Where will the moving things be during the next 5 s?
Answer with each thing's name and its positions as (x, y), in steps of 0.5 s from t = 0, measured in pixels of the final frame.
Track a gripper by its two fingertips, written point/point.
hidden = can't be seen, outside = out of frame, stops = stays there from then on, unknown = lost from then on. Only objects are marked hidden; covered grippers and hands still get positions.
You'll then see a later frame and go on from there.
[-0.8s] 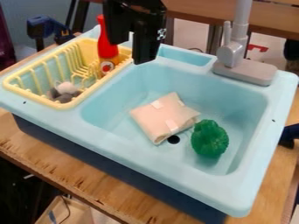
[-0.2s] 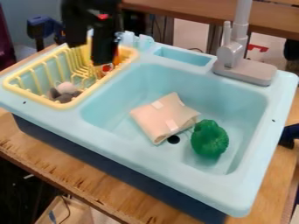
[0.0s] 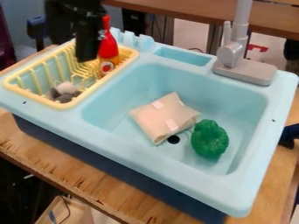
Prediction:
gray and white plush toy: (64, 94) (64, 94) (64, 94) (64, 93) (67, 84) (74, 41) (112, 80) (137, 110) (156, 127) (174, 146) (165, 146)
black robot gripper: (61, 42)/(87, 60) (47, 64)/(75, 80) (43, 79)/(72, 92) (47, 91)/(74, 97) (56, 79)/(75, 84) (63, 30)/(84, 38) (100, 69)/(120, 77) (122, 101)/(142, 108) (139, 119)/(159, 125) (156, 140)/(177, 147) (132, 137)/(171, 149)

